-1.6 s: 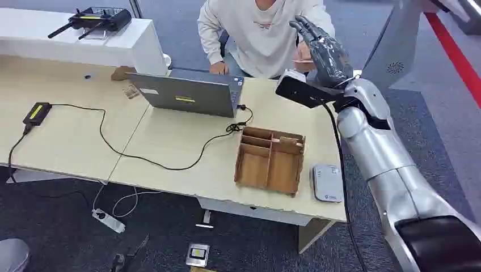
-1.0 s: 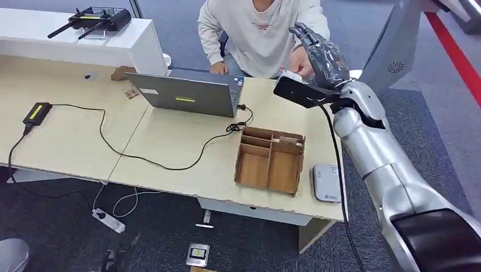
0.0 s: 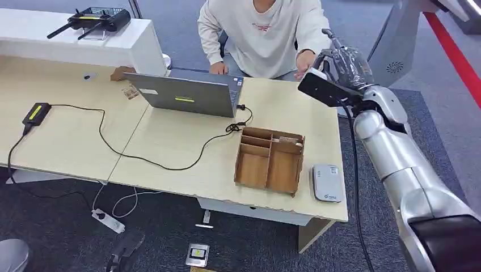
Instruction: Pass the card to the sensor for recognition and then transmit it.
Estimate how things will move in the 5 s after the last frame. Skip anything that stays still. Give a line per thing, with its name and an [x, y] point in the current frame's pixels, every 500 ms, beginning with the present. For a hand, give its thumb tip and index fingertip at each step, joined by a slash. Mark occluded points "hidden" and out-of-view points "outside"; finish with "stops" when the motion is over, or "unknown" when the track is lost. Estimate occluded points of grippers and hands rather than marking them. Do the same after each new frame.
yellowish printed card: [310, 71] [318, 73] [325, 75] [345, 123] [353, 157] hidden hidden [359, 172] hidden hidden hidden
robot hand: [316, 74]/[313, 68] [324, 75]/[322, 69] [332, 76]/[331, 69] [350, 125]/[349, 118] [358, 158]/[356, 152] [360, 174]/[358, 169] [361, 177]/[358, 172] [361, 174]/[360, 168] [360, 175]/[359, 169] [359, 177]/[358, 171] [360, 179]/[358, 174]
human hand on the left: [227, 71]/[222, 75] [235, 69]/[230, 75] [243, 67]/[238, 74] [255, 62]/[252, 71] [258, 63]/[256, 72] stops
human hand on the right: [299, 70]/[295, 76] [287, 62]/[285, 69] [276, 55]/[274, 62] [274, 58]/[273, 65] [274, 60]/[273, 68] stops

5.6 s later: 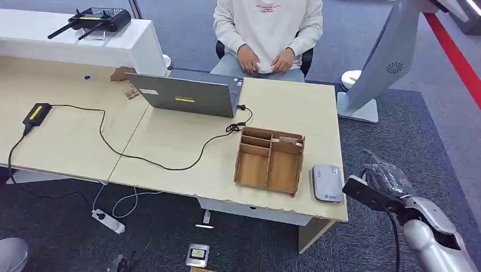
yellowish printed card: hidden hidden hidden [351, 166] [343, 156] [338, 162] [336, 170] [338, 176] [344, 180] [350, 185] [356, 153]
robot hand: [360, 182]/[358, 177] [360, 182]/[358, 177] [359, 180]/[358, 174] [355, 168]/[353, 163] [346, 159]/[343, 154] [340, 165]/[336, 161] [337, 173]/[334, 168] [340, 178]/[337, 173] [348, 183]/[346, 178] [357, 188]/[355, 183] [364, 156]/[362, 151]
human hand on the right: [272, 62]/[272, 71] [272, 62]/[272, 71] [272, 62]/[272, 71] [272, 62]/[272, 71] [272, 62]/[272, 71] [272, 62]/[272, 71] [272, 62]/[272, 71] [272, 62]/[272, 71] [272, 63]/[272, 71] [272, 63]/[272, 71] [296, 62]/[295, 72]

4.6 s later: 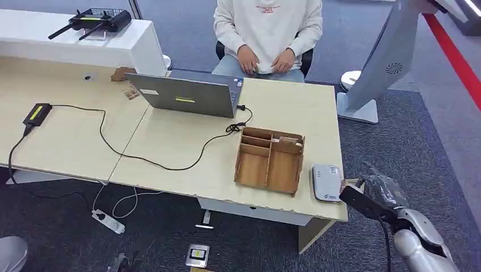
yellowish printed card: [351, 186] [358, 145] [365, 103] [371, 61] [345, 59] [319, 58] [296, 61] [273, 63] [264, 64] stops
robot hand: [358, 189]/[357, 184] [366, 148]/[364, 143] [373, 106]/[370, 101] [380, 65]/[377, 59] [353, 63]/[351, 55] [330, 64]/[330, 51] [326, 77]/[332, 49] [321, 90]/[334, 48] [315, 127]/[331, 82] [318, 126]/[333, 78] [316, 152]/[329, 107]
human hand on the right: [272, 63]/[272, 71] [302, 62]/[301, 72] [332, 61]/[330, 73] [362, 60]/[358, 74] [340, 57]/[337, 68] [318, 55]/[315, 64] [296, 57]/[294, 65] [274, 59]/[273, 66] [265, 60]/[265, 66] stops

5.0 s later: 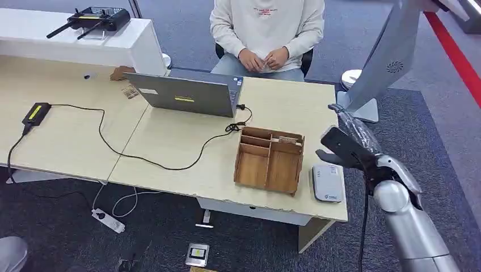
robot hand: [316, 152]/[329, 107] [301, 150]/[306, 102] [285, 147]/[283, 98] [277, 148]/[272, 101] [273, 150]/[268, 108] [274, 153]/[269, 118] [278, 153]/[276, 122] [281, 150]/[280, 119] [282, 146]/[280, 115] [283, 146]/[281, 117] [285, 145]/[282, 121]

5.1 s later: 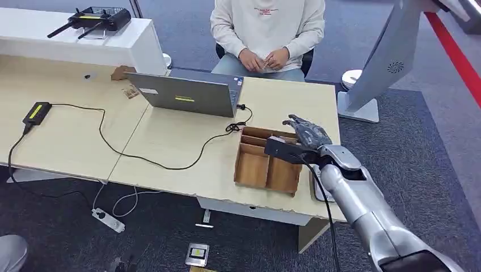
yellowish printed card: [265, 64] [265, 64] [263, 63] [261, 63] [260, 63] [259, 63] [253, 57] [256, 49] [283, 56] [282, 70] [281, 84]
pinkish printed card: [288, 141] [290, 140] [311, 110] [333, 80] [346, 62] hidden [275, 41] [265, 44] [283, 54] [282, 68] [282, 83]
robot hand: [286, 145]/[283, 122] [288, 143]/[286, 135] [312, 113]/[310, 105] [336, 83]/[334, 76] [350, 54]/[348, 46] [335, 41]/[334, 30] [314, 49]/[318, 8] [356, 35]/[386, 0] outside outside outside
human hand on the left: [264, 62]/[262, 70] [264, 62]/[262, 70] [262, 62]/[260, 69] [261, 62]/[258, 69] [259, 62]/[256, 69] [258, 62]/[255, 69] [253, 55]/[250, 62] [258, 46]/[254, 51] [242, 50]/[236, 53] [228, 57]/[227, 62] [213, 63]/[219, 71]
human hand on the right: [266, 59]/[267, 65] [266, 59]/[267, 65] [293, 61]/[300, 60] [320, 63]/[333, 55] [331, 59]/[349, 48] [316, 51]/[330, 46] [275, 40]/[274, 44] [267, 42]/[265, 49] [281, 53]/[279, 59] [282, 65]/[281, 72] [283, 78]/[284, 85]

